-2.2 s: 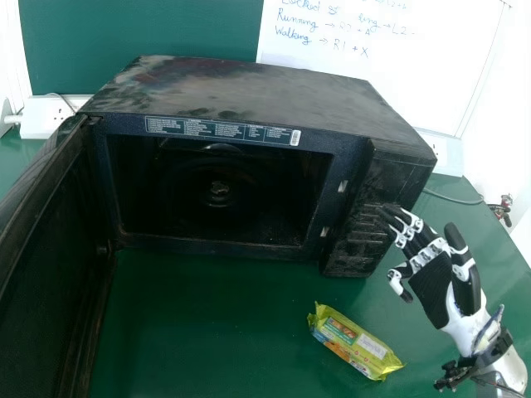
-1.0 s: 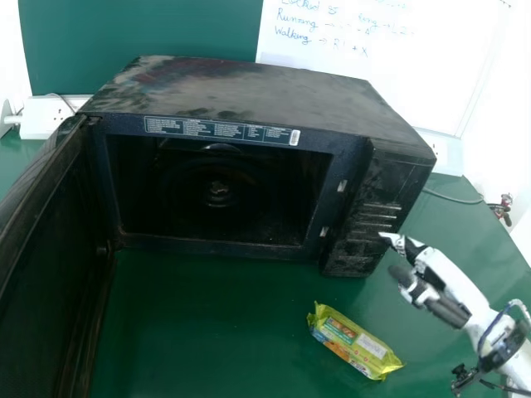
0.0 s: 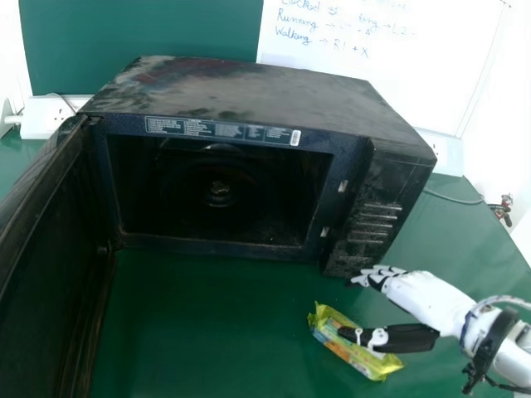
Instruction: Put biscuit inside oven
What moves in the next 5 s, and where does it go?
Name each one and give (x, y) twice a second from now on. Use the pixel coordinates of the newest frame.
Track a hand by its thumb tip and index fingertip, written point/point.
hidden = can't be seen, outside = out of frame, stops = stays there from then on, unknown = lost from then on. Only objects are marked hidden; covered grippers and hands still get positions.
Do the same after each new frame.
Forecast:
right robot hand: (339, 331)/(346, 283) (332, 346)/(339, 298) (335, 348)/(346, 304) (338, 350)/(352, 309) (336, 348)/(353, 307) (329, 351)/(347, 309) (325, 357)/(344, 315) (328, 356)/(347, 316) (332, 351)/(349, 314) (332, 348)/(349, 311) (333, 343)/(349, 310)

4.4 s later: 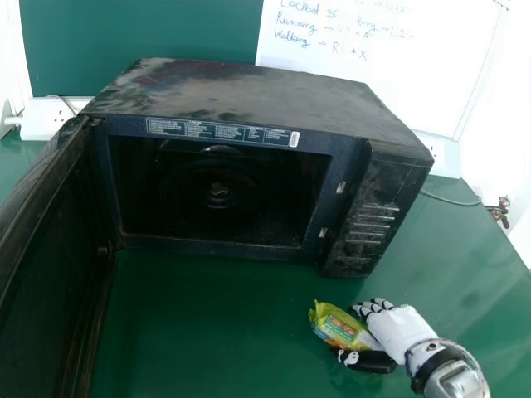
yellow-green biscuit packet: (353, 336) (353, 333) (353, 330) (353, 328) (324, 321) (299, 309) (273, 296) (249, 274) (235, 246) (224, 221) (214, 195)
right robot hand: (332, 349)/(349, 312) (333, 344)/(349, 310) (334, 340)/(349, 309) (335, 335)/(349, 308) (305, 334)/(322, 300) (283, 324)/(298, 284) (258, 314)/(271, 271) (235, 292)/(249, 250) (220, 264)/(236, 226) (210, 235)/(228, 201) (199, 207)/(219, 177)

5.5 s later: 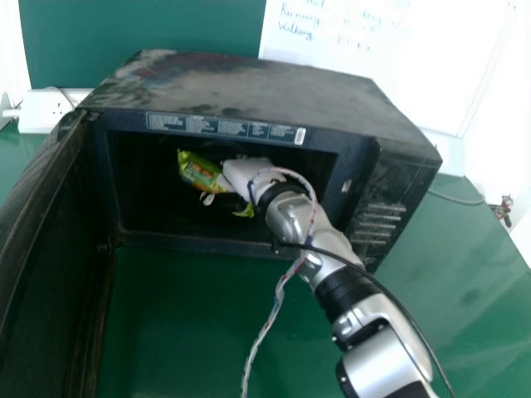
yellow-green biscuit packet: (214, 182) (227, 185) (235, 188) (236, 190) (235, 190) (233, 190) (232, 197) (232, 200) (233, 203) (234, 206) (239, 206)
right robot hand: (200, 192)/(220, 165) (210, 195)/(233, 170) (219, 197)/(242, 175) (220, 198)/(244, 177) (218, 198)/(243, 177) (213, 198)/(241, 177) (208, 203)/(235, 174) (211, 200)/(235, 166) (217, 196)/(238, 157) (223, 195)/(242, 151) (235, 210)/(253, 160)

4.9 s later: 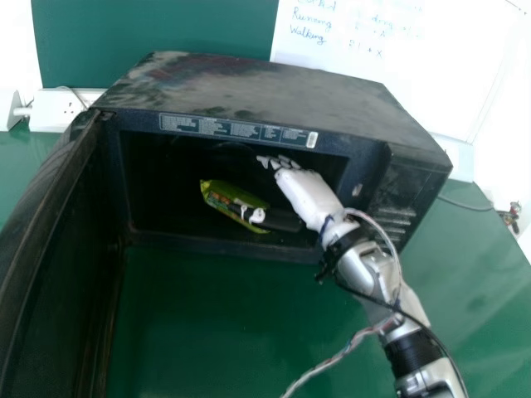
black microwave oven door: (55, 274) (55, 274) (50, 274) (50, 274) (50, 274) (52, 275) (57, 278) (107, 277) (157, 266) (185, 249) (214, 232)
left robot hand: outside outside outside outside outside outside outside (51, 325)/(87, 264) (63, 332)/(97, 269) (83, 344)/(115, 278) (104, 357)/(132, 287)
right robot hand: (230, 206)/(249, 157) (254, 226)/(270, 174) (287, 242)/(300, 192) (335, 229)/(311, 191) (414, 220)/(356, 201) (455, 228)/(384, 217) (473, 228)/(404, 218) (480, 228)/(413, 218) (477, 227)/(414, 217) (473, 224)/(415, 215) (469, 222)/(415, 214)

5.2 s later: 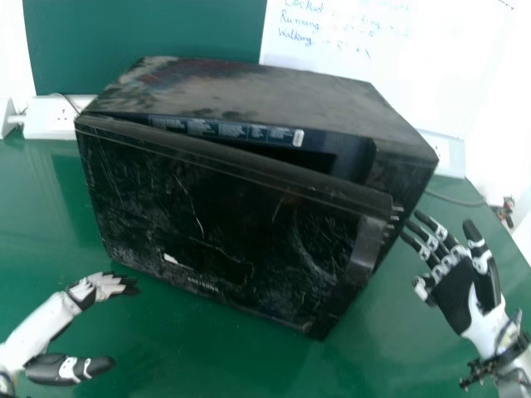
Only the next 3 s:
black microwave oven door: (226, 225) (226, 225) (227, 222) (229, 214) (229, 204) (228, 198) (227, 197)
left robot hand: (112, 362)/(139, 291) (134, 338)/(167, 267) (154, 320)/(191, 249) (171, 308)/(211, 242) (191, 288)/(232, 235) (208, 270)/(248, 229) (212, 269)/(253, 228)
right robot hand: (467, 221)/(416, 213) (465, 220)/(416, 212) (463, 219)/(417, 211) (463, 219)/(417, 213) (463, 219)/(417, 213) (459, 222)/(417, 214) (450, 227)/(417, 214)

